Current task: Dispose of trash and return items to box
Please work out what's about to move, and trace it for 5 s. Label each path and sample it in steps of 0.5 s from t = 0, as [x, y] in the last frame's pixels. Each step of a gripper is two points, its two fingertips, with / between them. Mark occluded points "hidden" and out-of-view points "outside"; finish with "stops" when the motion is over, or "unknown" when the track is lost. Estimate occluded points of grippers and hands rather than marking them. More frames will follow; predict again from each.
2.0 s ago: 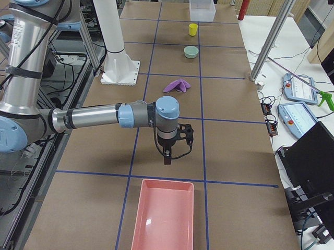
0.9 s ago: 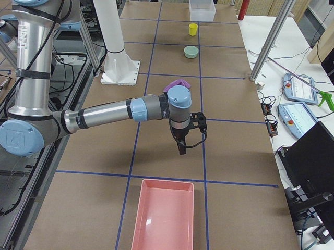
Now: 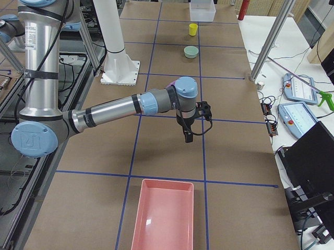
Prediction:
yellow cup: [193, 30] [193, 30] [193, 30] [193, 30] [193, 29] [196, 19] [199, 10] [202, 7] [203, 5] [203, 7] [202, 10]
robot's left gripper: outside/[189, 2] [192, 4]/[190, 8] [194, 15]/[193, 20] [195, 20]/[194, 24] [194, 25]/[193, 27] [194, 23]/[194, 24] [200, 6]/[200, 6] outside [204, 1]/[204, 1] [202, 5]/[202, 6] [203, 7]/[202, 8]
robot's right gripper: [183, 127]/[188, 142] [186, 120]/[189, 134] [187, 115]/[190, 129] stops

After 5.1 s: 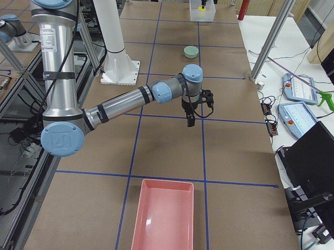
pale green bowl: [191, 52] [191, 52] [191, 52] [191, 52] [191, 52] [191, 52] [194, 46] [199, 36] [200, 19] [201, 2] [200, 0]
robot's left gripper: [204, 6]/[202, 8] outside/[208, 0] outside [199, 16]/[197, 19] [191, 35]/[190, 39] [191, 45]/[190, 49] [191, 48]/[191, 48] [200, 32]/[200, 32] [205, 10]/[205, 10] outside outside

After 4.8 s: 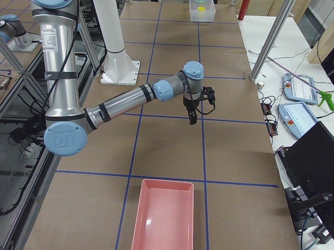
pale green bowl: [200, 0] [200, 1] [200, 3] [200, 5] stops
purple cloth: hidden hidden hidden hidden [177, 86] [177, 86] [177, 86] [177, 86] [177, 86] [177, 86] [185, 91]
robot's left gripper: outside outside [199, 1]/[199, 1] outside/[202, 3] outside outside outside outside outside outside outside
robot's right gripper: [189, 111]/[192, 124] [189, 111]/[192, 124] [189, 111]/[192, 124] [190, 107]/[193, 120] [190, 91]/[191, 104] [184, 80]/[183, 91] [178, 78]/[177, 87] [178, 79]/[177, 87] [180, 79]/[179, 85] [180, 82]/[180, 83] [188, 82]/[188, 82]

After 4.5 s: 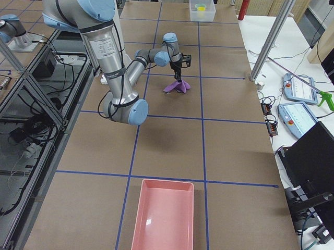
purple cloth: [177, 86] [185, 92] [193, 97] [188, 133] [175, 178] [158, 210] [158, 214] stops
robot's right gripper: [180, 82]/[180, 82] [189, 82]/[189, 82] [198, 88]/[198, 88] [200, 119]/[201, 119] [178, 171]/[178, 172] [161, 205]/[161, 205] [173, 192]/[174, 205] [190, 156]/[191, 175] [189, 147]/[189, 165] [182, 155]/[183, 172] [176, 160]/[176, 177]

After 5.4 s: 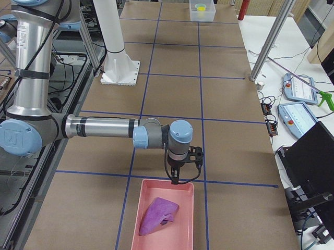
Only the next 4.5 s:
robot's right gripper: [175, 164]/[174, 182] [177, 163]/[178, 180] [178, 161]/[179, 179] stops

